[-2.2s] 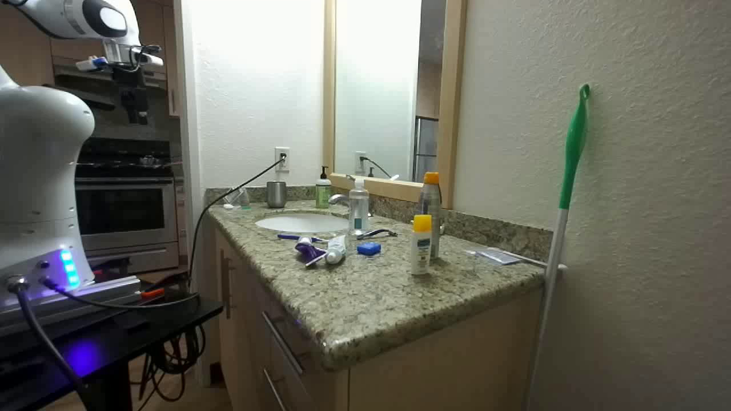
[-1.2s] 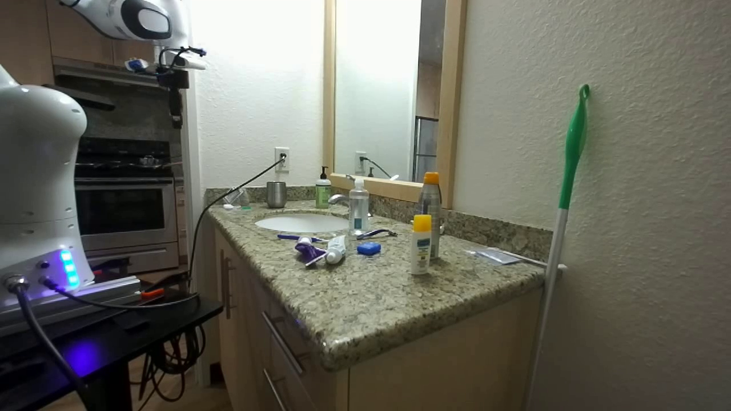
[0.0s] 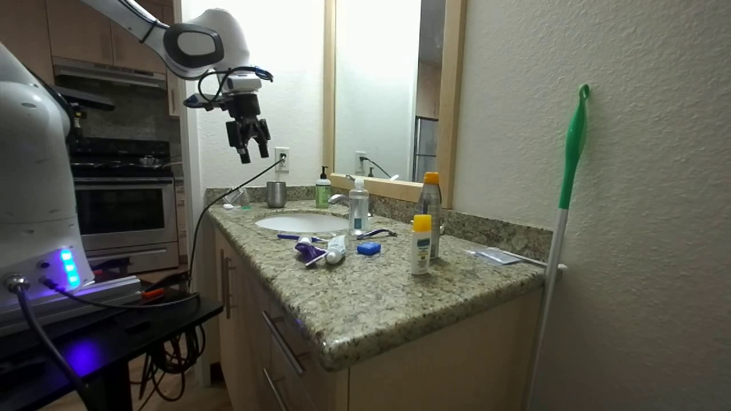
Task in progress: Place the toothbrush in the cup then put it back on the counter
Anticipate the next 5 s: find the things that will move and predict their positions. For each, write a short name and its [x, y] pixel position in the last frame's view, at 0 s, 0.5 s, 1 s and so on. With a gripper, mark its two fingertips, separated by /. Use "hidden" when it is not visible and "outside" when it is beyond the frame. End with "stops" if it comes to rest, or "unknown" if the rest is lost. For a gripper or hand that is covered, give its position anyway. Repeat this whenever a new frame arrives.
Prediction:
blue and white toothbrush: [306, 239] [306, 239] [306, 239] [306, 239] [306, 239] [306, 239] [306, 239] [306, 239] [303, 239] [306, 222] [302, 177]
gripper: [247, 161]/[263, 156] [280, 200]/[300, 193] [284, 208]/[303, 200] [311, 224]/[326, 215] [312, 225]/[326, 216] [308, 239]/[324, 231] [306, 244]/[323, 235] [307, 246]/[322, 239] [311, 244]/[317, 242] [317, 233]/[318, 232] [316, 177]/[317, 176]

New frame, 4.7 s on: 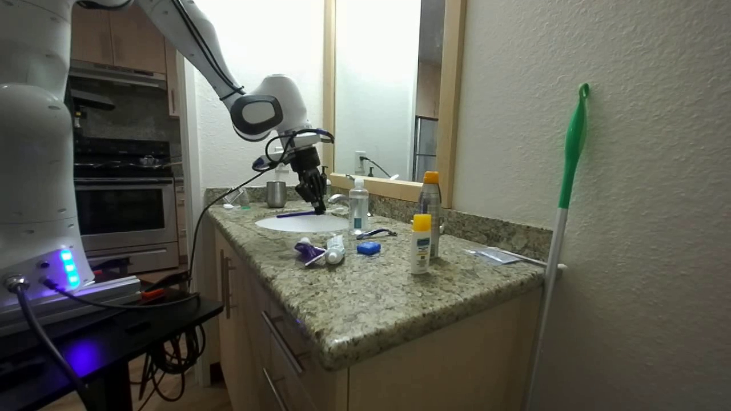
blue and white toothbrush: [308, 212] [299, 162] [288, 143] [276, 122] [269, 101] [276, 104] [275, 107] [274, 115] [280, 130] [285, 146] [286, 152]
gripper: [320, 215]/[322, 214] [310, 157]/[310, 156] [297, 137]/[297, 136] [284, 116]/[284, 115] [275, 89]/[274, 88] [283, 93]/[283, 92] [277, 100]/[276, 99] [278, 99]/[277, 98] [283, 120]/[282, 119] [288, 138]/[288, 137] [290, 141]/[290, 141]

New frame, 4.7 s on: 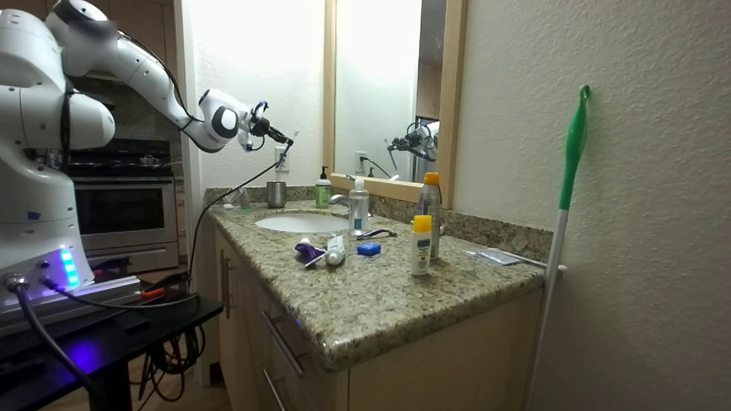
blue and white toothbrush: [287, 151] [286, 153] [286, 156] [285, 157] [284, 159] [283, 160] [283, 161] [279, 177] [278, 184] stops
gripper: [291, 141]/[290, 140] [291, 141]/[290, 140] [288, 146]/[287, 145] [289, 147]/[288, 146] [287, 150]/[286, 149] [288, 152]/[287, 152] [287, 152]/[287, 152] [290, 154]/[285, 151] [278, 168]/[272, 161] [287, 130]/[280, 121] [303, 82]/[294, 71]

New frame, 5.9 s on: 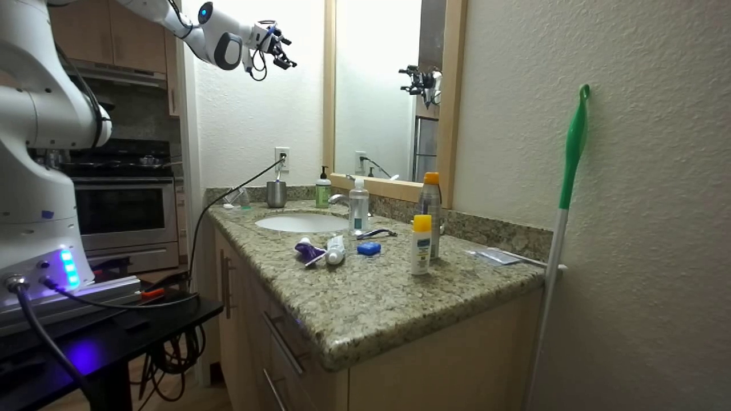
gripper: [296, 63]/[290, 43] [289, 64]/[289, 41] [258, 84]/[261, 64] [233, 103]/[243, 84] [233, 105]/[243, 87] [268, 98]/[284, 82] [280, 117]/[299, 108] [273, 123]/[293, 116] [266, 149]/[288, 147] [266, 164]/[287, 165] [265, 176]/[285, 176]

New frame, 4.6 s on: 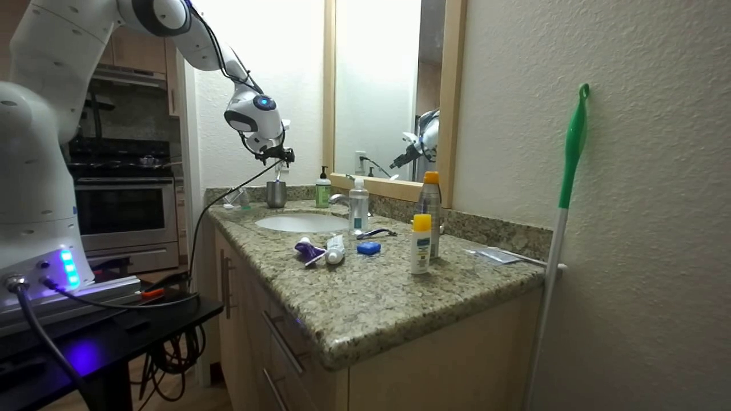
blue and white toothbrush: [278, 184] [278, 184] [278, 184] [278, 184] [278, 184] [279, 183] [287, 174] [298, 146] [299, 144] [309, 140] [311, 142]
gripper: [266, 165]/[287, 166] [266, 177]/[287, 177] [266, 178]/[286, 178] [268, 176]/[287, 175] [271, 179]/[283, 179] [279, 175]/[280, 175] [290, 165]/[291, 165] [302, 134]/[304, 134] [306, 130]/[307, 130] [325, 131]/[326, 132] [332, 127]/[334, 128]

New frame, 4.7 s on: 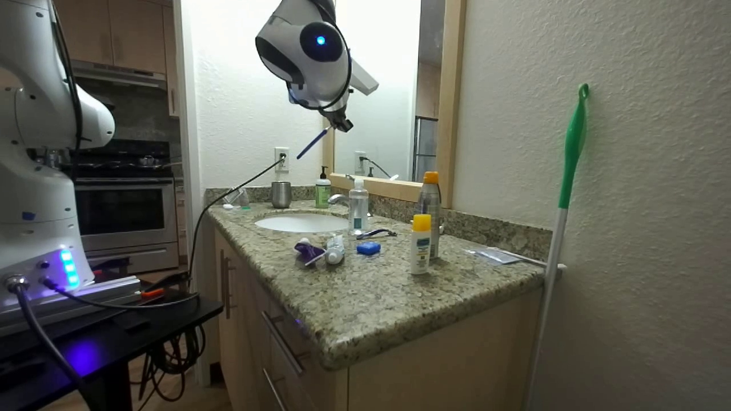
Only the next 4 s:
blue and white toothbrush: [319, 138] [305, 148] [303, 190] [303, 192] [300, 202] [299, 212] [308, 221] [319, 231] [329, 240]
gripper: [334, 127]/[335, 128] [327, 139]/[328, 140] [322, 186]/[323, 187] [321, 190]/[322, 191] [320, 202]/[321, 204] [321, 212]/[321, 213] [339, 237]/[340, 238] [340, 229]/[342, 236] [346, 169]/[355, 181]

